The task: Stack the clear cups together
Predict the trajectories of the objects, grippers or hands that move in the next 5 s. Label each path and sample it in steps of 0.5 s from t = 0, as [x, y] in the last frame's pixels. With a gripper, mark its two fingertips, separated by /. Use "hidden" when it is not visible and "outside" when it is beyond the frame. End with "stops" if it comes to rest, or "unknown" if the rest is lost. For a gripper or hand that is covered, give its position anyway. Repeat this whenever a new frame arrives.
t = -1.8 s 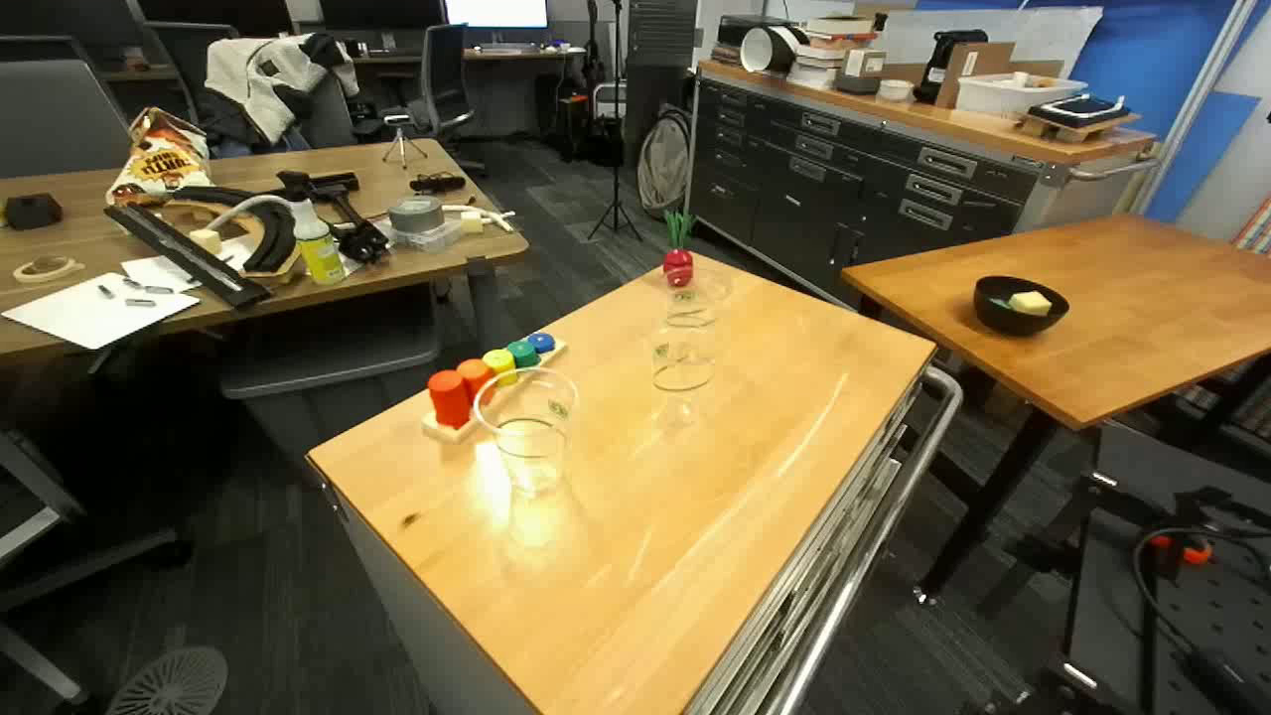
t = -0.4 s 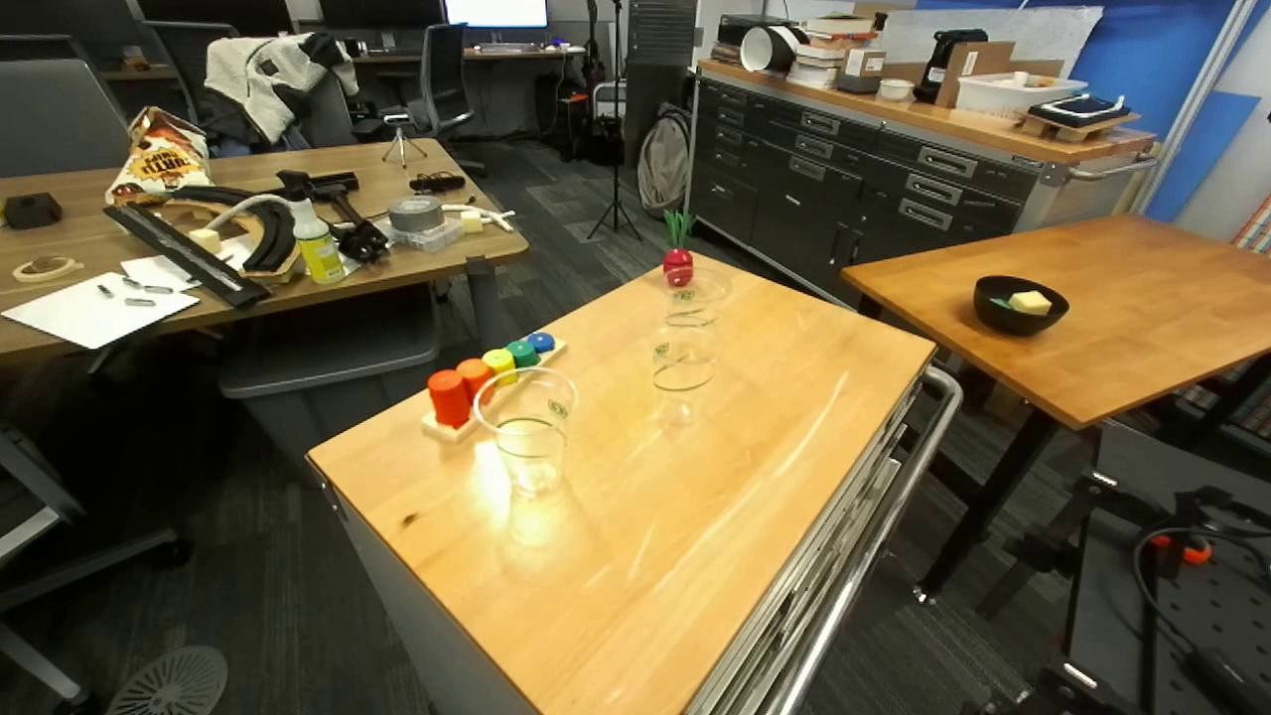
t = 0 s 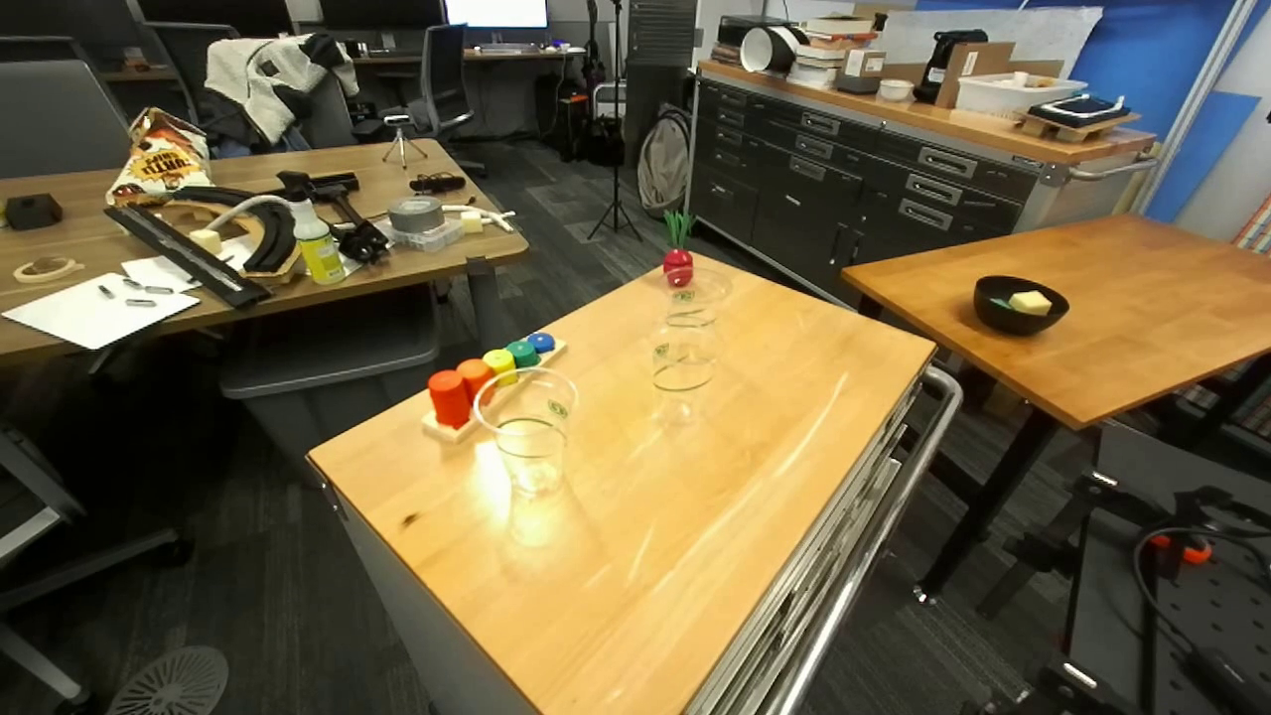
clear plastic cup: [693, 306] [693, 306] [693, 306] [693, 306] [693, 306] [691, 305] [688, 304] [686, 302] [681, 277] [677, 245] [695, 201]
gripper: outside [864, 67]/[811, 68] [787, 150]/[733, 151] [770, 206]/[719, 210] [755, 234]/[705, 239] [752, 274]/[704, 281] [747, 299]/[711, 305] [715, 290]/[708, 290] [707, 281]/[704, 281] [700, 237]/[697, 236] [729, 179]/[726, 177]

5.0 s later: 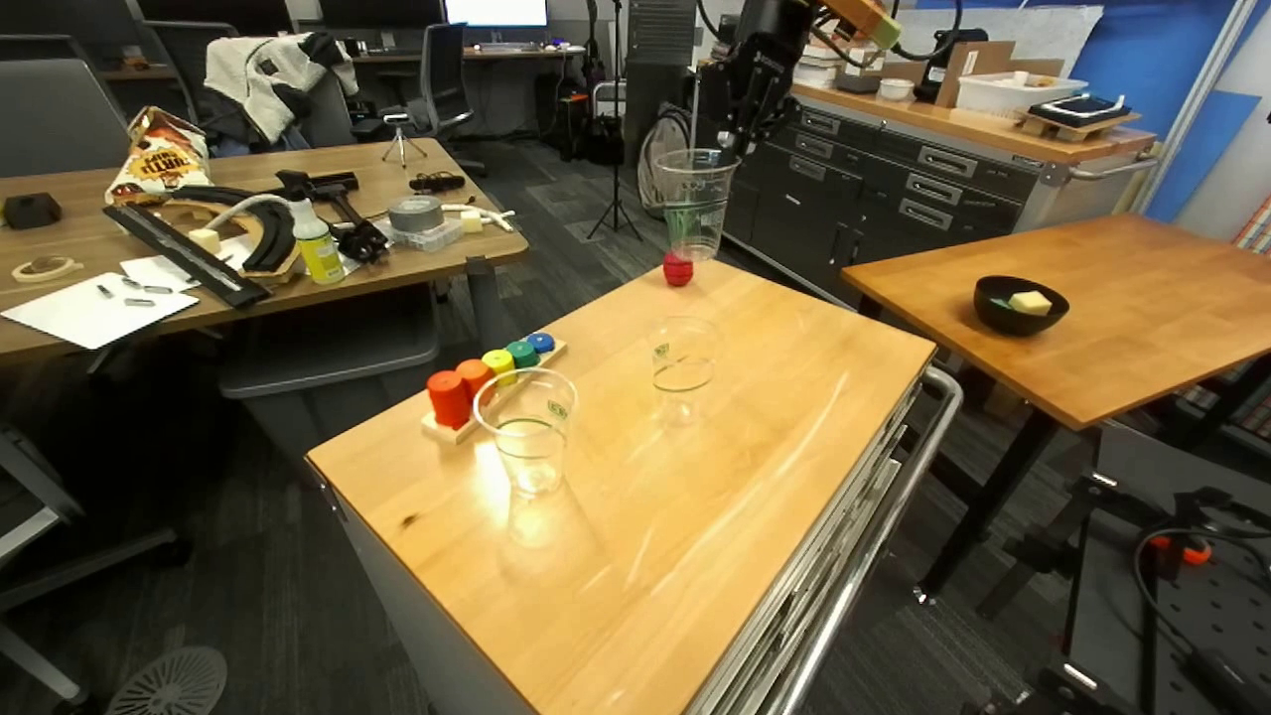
clear plastic cup: [695, 201] [738, 201] [732, 239] [722, 274] [700, 285] [683, 289] [681, 324] [679, 359] stops
gripper: [729, 179]/[726, 177] [782, 171]/[778, 169] [794, 224]/[790, 222] [760, 247]/[757, 246] [736, 260]/[733, 259] [718, 255]/[715, 254] [727, 268]/[723, 267] [744, 273]/[712, 265] [786, 237]/[734, 241] [825, 180]/[768, 194] [828, 181]/[771, 195]

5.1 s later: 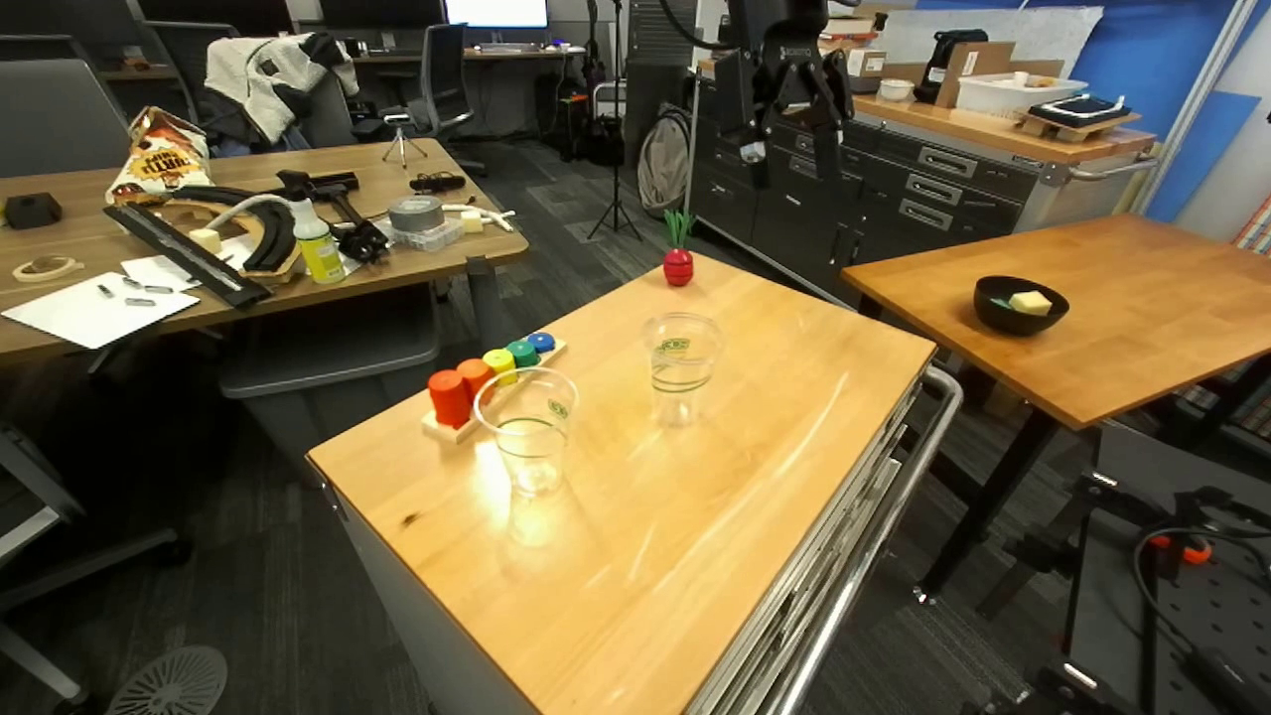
clear plastic cup: [530, 429] [530, 429] [530, 429] [530, 429] [530, 426] [529, 413] [529, 400] [543, 330] [555, 194] [585, 157] [630, 198]
gripper: [828, 181]/[771, 195] [828, 182]/[771, 197] [733, 196]/[675, 215] [610, 305]/[553, 343] [574, 361]/[523, 397] [555, 382]/[534, 397] [543, 373]/[540, 375] [575, 315]/[572, 317] [592, 172]/[588, 172] [618, 126]/[614, 125] [673, 161]/[669, 161]

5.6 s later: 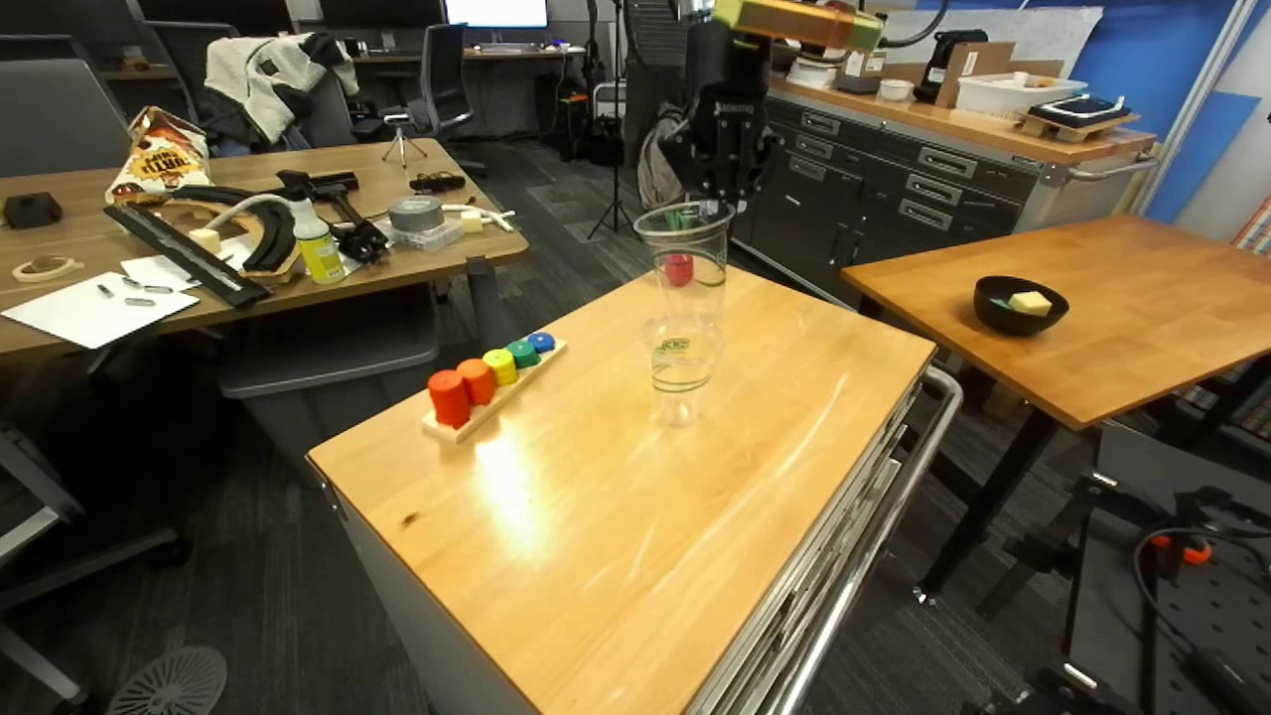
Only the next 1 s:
clear plastic cup: [687, 266] [685, 304] [682, 342]
gripper: [724, 241]/[720, 241] [715, 291]/[711, 292] [727, 312]/[696, 318]

